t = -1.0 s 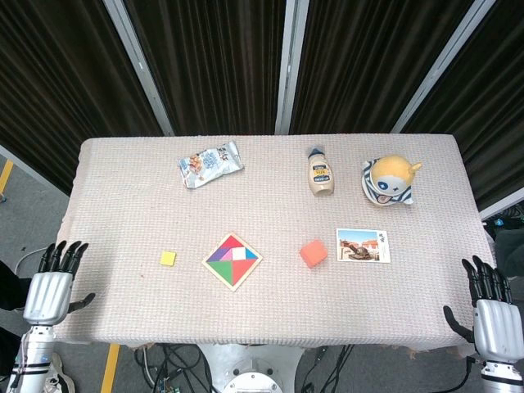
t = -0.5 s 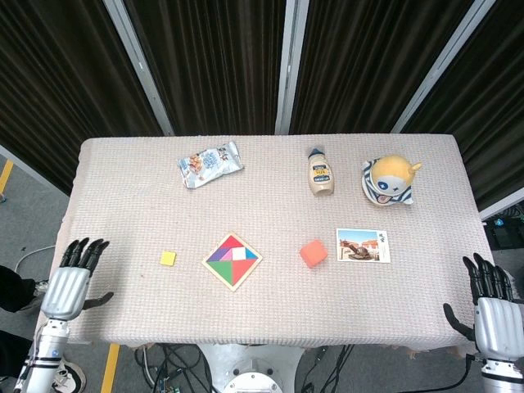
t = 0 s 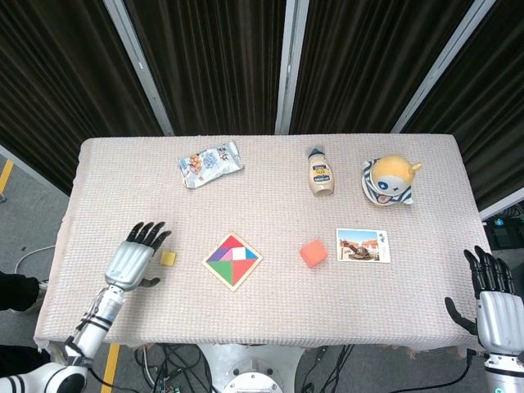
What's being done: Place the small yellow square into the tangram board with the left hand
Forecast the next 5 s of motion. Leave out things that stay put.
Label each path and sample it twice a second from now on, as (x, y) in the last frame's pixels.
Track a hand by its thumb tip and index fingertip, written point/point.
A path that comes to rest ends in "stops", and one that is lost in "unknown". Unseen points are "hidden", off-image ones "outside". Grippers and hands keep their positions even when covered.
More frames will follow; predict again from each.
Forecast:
small yellow square: (168, 259) (168, 259) (168, 259) (168, 259) (168, 259) (169, 258) (178, 256) (200, 252) (216, 250) (227, 253) (233, 254)
left robot hand: (160, 279)/(170, 232) (173, 274)/(183, 233) (170, 273)/(177, 239) (169, 272)/(172, 245) (168, 268)/(170, 249) (167, 266)/(169, 250) (175, 263)/(178, 248) (197, 259)/(199, 243) (214, 258)/(214, 242) (222, 262)/(225, 245) (228, 263)/(231, 244)
right robot hand: (447, 298)/(465, 250) (447, 293)/(465, 245) (448, 292)/(465, 244) (448, 292)/(465, 244) (446, 292)/(464, 245) (445, 292)/(462, 244) (445, 292)/(462, 244) (446, 290)/(463, 242) (447, 290)/(466, 242) (449, 290)/(469, 242) (452, 290)/(473, 243)

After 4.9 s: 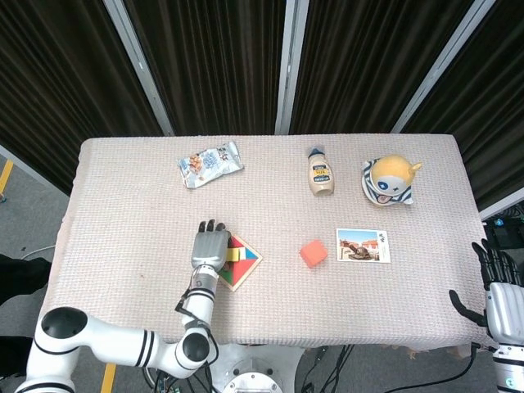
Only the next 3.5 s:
left robot hand: (228, 264)/(230, 245) (232, 261)/(233, 243) (233, 260)/(236, 242) (237, 259)/(237, 228) (237, 258)/(238, 226) (234, 259)/(235, 239) (233, 258)/(235, 239) (220, 255)/(222, 227)
right robot hand: (451, 290)/(472, 242) (454, 291)/(475, 243) (454, 291)/(475, 244) (454, 291)/(476, 244) (455, 291)/(477, 243) (457, 291)/(479, 243) (457, 291)/(480, 244) (460, 292)/(484, 245)

